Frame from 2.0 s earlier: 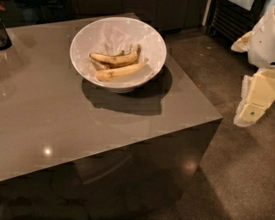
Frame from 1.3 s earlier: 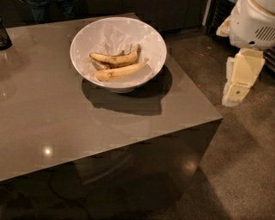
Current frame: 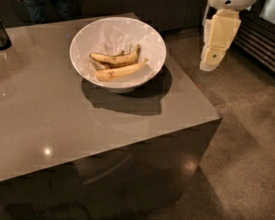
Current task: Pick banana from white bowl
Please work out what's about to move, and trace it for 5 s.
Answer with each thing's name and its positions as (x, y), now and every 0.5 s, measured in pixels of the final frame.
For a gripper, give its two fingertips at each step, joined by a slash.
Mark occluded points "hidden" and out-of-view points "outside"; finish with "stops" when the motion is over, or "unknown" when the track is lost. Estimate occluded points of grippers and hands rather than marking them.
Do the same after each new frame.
robot gripper: (206, 69)/(202, 11) (189, 66)/(183, 9) (172, 63)/(163, 8) (156, 61)/(146, 11) (149, 60)/(141, 19) (146, 58)/(139, 24) (144, 61)/(138, 33) (142, 65)/(136, 36) (140, 68)/(133, 40) (138, 71)/(130, 45) (136, 74)/(127, 50)

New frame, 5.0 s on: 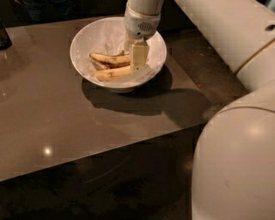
robot gripper: (136, 74)/(127, 50) (135, 75)/(127, 54) (135, 75)/(126, 58) (134, 75)/(126, 59) (133, 76)/(125, 61) (132, 78)/(124, 65) (131, 77)/(125, 69) (130, 77)/(125, 69) (130, 77)/(125, 68) (129, 77)/(125, 67) (130, 78)/(125, 66)

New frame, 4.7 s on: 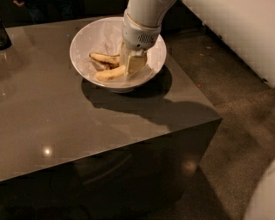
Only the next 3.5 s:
yellow banana: (121, 70) (121, 70) (120, 70) (117, 72) (113, 73) (112, 81) (110, 89) (109, 102)
robot gripper: (129, 77)/(125, 67) (130, 78)/(125, 66) (128, 79)/(123, 66) (125, 81)/(120, 66) (122, 82)/(116, 67) (121, 90)/(115, 74) (120, 99)/(113, 82) (119, 112)/(113, 94)

